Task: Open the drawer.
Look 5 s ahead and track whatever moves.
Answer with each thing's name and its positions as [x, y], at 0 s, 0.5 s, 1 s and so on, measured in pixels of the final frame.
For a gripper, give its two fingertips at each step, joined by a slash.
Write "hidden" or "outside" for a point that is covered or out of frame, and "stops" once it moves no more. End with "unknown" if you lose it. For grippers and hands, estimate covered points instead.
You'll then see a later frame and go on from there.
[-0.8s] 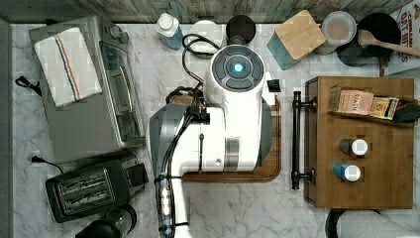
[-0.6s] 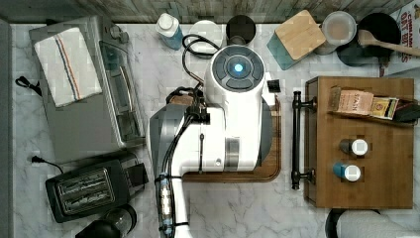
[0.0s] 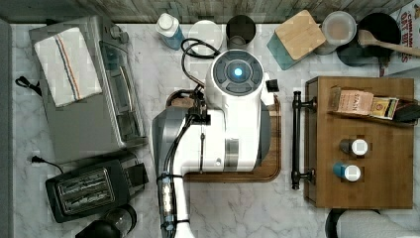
wooden drawer with black handle: [346, 141] [346, 141] [346, 141] [346, 141] [346, 141] [346, 141] [346, 141] [346, 141] [344, 141] [336, 141] [320, 141]
gripper: [234, 120]/[207, 102] [255, 113]/[223, 107] [285, 115]/[254, 111] [312, 114]/[280, 109] [314, 116]/[283, 114] [311, 123]/[282, 120] [303, 134]/[276, 132] [302, 131]/[275, 128] [300, 133]/[274, 131] [289, 131]/[263, 128] [274, 131]/[248, 128]

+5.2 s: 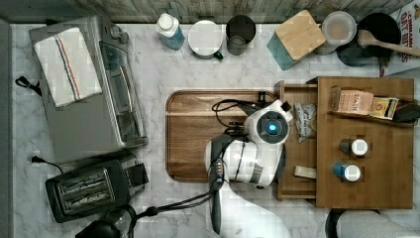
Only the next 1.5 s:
wooden drawer with black handle: [313, 141] [296, 141] [288, 141] [284, 141]
bag of chips: [320, 118] [303, 118] [296, 118] [292, 118]
cream wrapped snack bar: [313, 173] [297, 173] [290, 173] [286, 173]
gripper: [265, 130]/[239, 128] [248, 130]/[222, 127] [241, 131]/[216, 128] [237, 132]/[211, 128]

